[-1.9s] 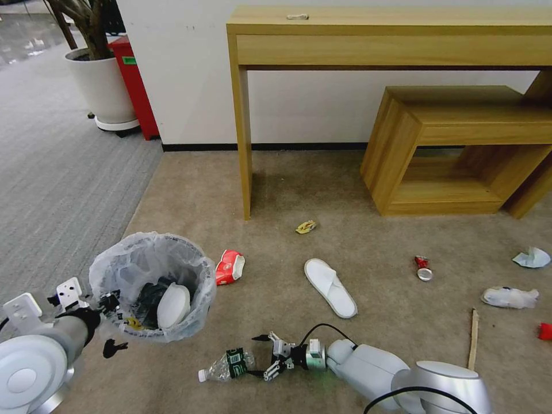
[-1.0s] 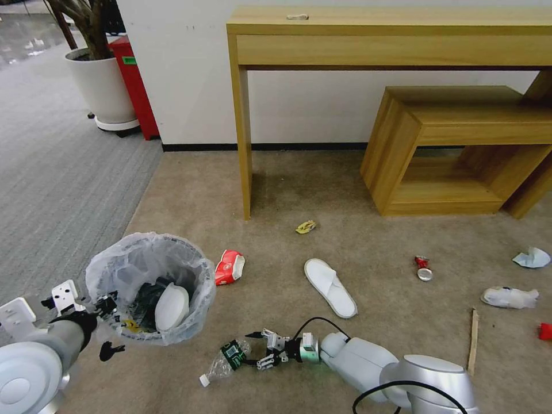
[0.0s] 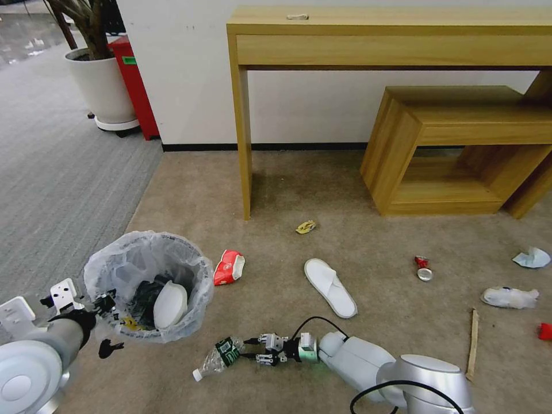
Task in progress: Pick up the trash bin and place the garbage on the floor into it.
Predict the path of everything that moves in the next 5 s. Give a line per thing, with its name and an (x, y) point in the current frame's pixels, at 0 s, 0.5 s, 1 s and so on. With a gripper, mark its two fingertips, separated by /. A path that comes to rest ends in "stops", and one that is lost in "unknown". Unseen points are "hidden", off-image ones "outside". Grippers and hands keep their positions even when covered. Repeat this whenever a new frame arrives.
trash bin with plastic liner: (149, 287) (151, 287) (149, 288) (153, 287) (155, 286) (158, 285) stops
robot's left gripper: (115, 293)/(115, 293) (117, 292)/(117, 292) (114, 294)/(114, 294) (117, 294)/(117, 294) (123, 289)/(123, 289) (124, 290)/(124, 290) (124, 290)/(125, 290) stops
robot's right gripper: (244, 344)/(242, 356) (246, 346)/(245, 351) (245, 344)/(245, 347) (250, 326)/(248, 347) (253, 305)/(253, 336) (249, 302)/(247, 334) (237, 302)/(237, 334) (226, 300)/(224, 334) (215, 311)/(215, 347) (213, 323)/(213, 359) (217, 338)/(220, 375)

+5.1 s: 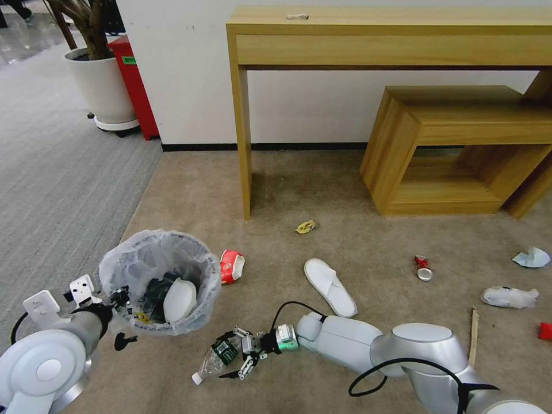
trash bin with plastic liner: (160, 283) (150, 285) (148, 290) (148, 289) (150, 289) (152, 288) (154, 288) (154, 290) (156, 290) stops
robot's left gripper: (128, 289)/(128, 288) (116, 295)/(116, 295) (116, 300)/(116, 300) (116, 298)/(116, 297) (119, 297)/(119, 297) (121, 298)/(121, 298) (122, 296)/(122, 296) (122, 298)/(122, 297) stops
robot's right gripper: (218, 340)/(221, 377) (225, 342)/(228, 378) (236, 341)/(239, 376) (239, 339)/(243, 373) (239, 332)/(243, 365) (237, 324)/(240, 356) (234, 319)/(237, 351) (232, 320)/(231, 353) (239, 325)/(232, 357) (243, 330)/(234, 361) (243, 331)/(232, 360)

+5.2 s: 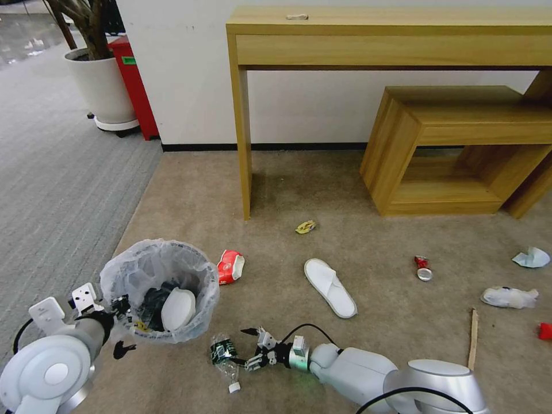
trash bin with plastic liner: (160, 292) (160, 292) (161, 294) (162, 295) (163, 295) (164, 295) (166, 298) (170, 302) (174, 306) (179, 310) (188, 315)
clear plastic bottle with green label: (225, 360) (225, 360) (222, 362) (213, 363) (210, 362) (211, 361) (222, 350) (244, 331) (266, 311) (281, 292) (270, 270)
robot's left gripper: (127, 298)/(127, 298) (127, 299)/(127, 298) (128, 300)/(128, 300) (128, 301)/(128, 301) (128, 299)/(128, 299) (130, 299)/(130, 299) (131, 303)/(131, 302) (137, 306)/(137, 305) (138, 308)/(138, 307) (145, 313)/(145, 313) (153, 313)/(153, 313)
robot's right gripper: (242, 332)/(231, 360) (237, 340)/(225, 367) (236, 346)/(221, 371) (225, 351)/(211, 373) (219, 354)/(215, 362) (218, 357)/(217, 358) (224, 350)/(223, 350) (244, 329)/(244, 329) (283, 310)/(283, 310) (291, 290)/(291, 290) (279, 269)/(279, 269)

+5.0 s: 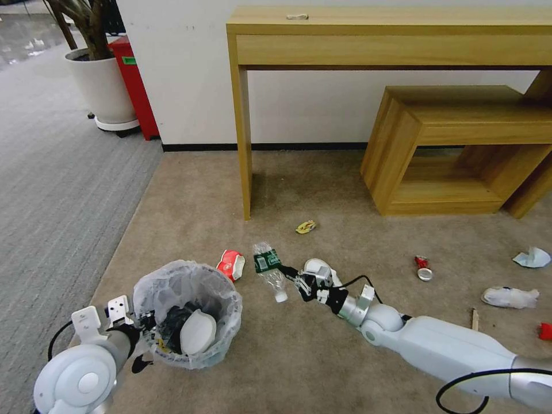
trash bin with plastic liner: (188, 315) (195, 311) (196, 304) (195, 299) (196, 299) (196, 301) (194, 302) (183, 300) (172, 298) (136, 303) (97, 308)
clear plastic bottle with green label: (270, 270) (231, 261) (196, 278) (186, 293) (186, 299) (183, 302) (179, 304) (170, 306) (162, 308) (132, 312) (97, 317)
robot's left gripper: (153, 313)/(153, 313) (162, 311)/(162, 311) (164, 303)/(164, 303) (163, 296)/(163, 296) (165, 298)/(165, 297) (167, 300)/(167, 300) (164, 301)/(164, 301) (155, 299)/(155, 299) (137, 301)/(137, 301) (107, 307)/(107, 307) (58, 317)/(58, 317)
robot's right gripper: (279, 269)/(279, 269) (246, 253)/(245, 254) (202, 276)/(202, 276) (197, 294)/(197, 294) (198, 294)/(198, 295) (204, 283)/(195, 301) (212, 274)/(195, 312) (214, 256)/(195, 293) (235, 231)/(214, 262) (283, 225)/(260, 247) (325, 234)/(301, 251)

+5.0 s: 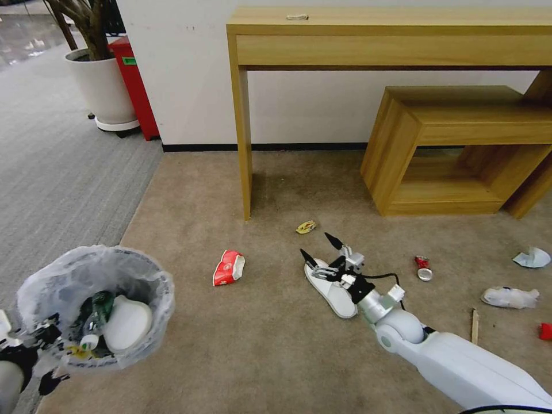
trash bin with plastic liner: (97, 308) (111, 302) (126, 296) (134, 292) stops
clear plastic bottle with green label: (97, 317) (111, 313) (127, 308) (134, 304) stops
white slipper: (330, 288) (330, 288) (330, 288) (330, 288) (331, 290) (333, 298) (335, 309) (338, 320) (340, 332) (342, 344) (342, 347)
robot's left gripper: (58, 317)/(58, 317) (54, 322)/(54, 322) (94, 301)/(94, 301) (100, 298)/(100, 298) stops
robot's right gripper: (325, 234)/(301, 251) (354, 243)/(327, 255) (402, 245)/(370, 256) (406, 248)/(374, 258) (403, 247)/(371, 258) (401, 247)/(369, 258) (398, 248)/(367, 259) (398, 248)/(367, 259) (397, 249)/(366, 260) (396, 249)/(365, 260) (390, 253)/(361, 267)

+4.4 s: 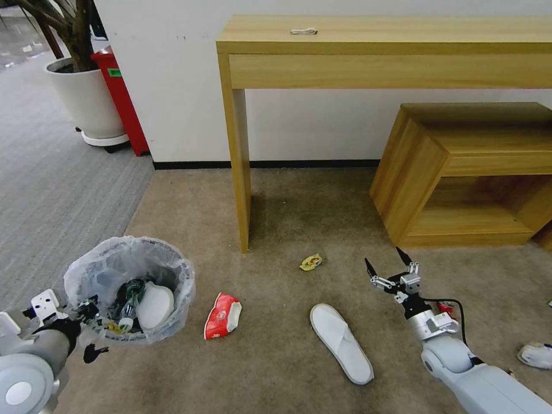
trash bin with plastic liner: (130, 291) (133, 290) (136, 289) (139, 287) (143, 284) (144, 283) (141, 283) (137, 284) (134, 286) (136, 285) (140, 284)
clear plastic bottle with green label: (131, 304) (134, 303) (136, 302) (140, 301) (143, 298) (144, 297) (141, 298) (137, 299) (135, 300) (137, 299) (140, 299)
robot's left gripper: (97, 298)/(97, 298) (98, 298)/(99, 298) (101, 298)/(101, 298) (107, 296)/(107, 296) (111, 292)/(111, 292) (112, 291)/(112, 291) (106, 291)/(107, 291) (102, 292)/(103, 292) (98, 294)/(98, 294) (100, 293)/(100, 293) (105, 292)/(105, 292)
robot's right gripper: (397, 249)/(366, 260) (391, 251)/(361, 264) (402, 271)/(376, 288) (399, 294)/(374, 312) (394, 320)/(371, 338) (372, 331)/(351, 349) (355, 329)/(335, 349) (348, 330)/(329, 349) (342, 320)/(324, 337) (335, 320)/(326, 329) (334, 324)/(332, 327)

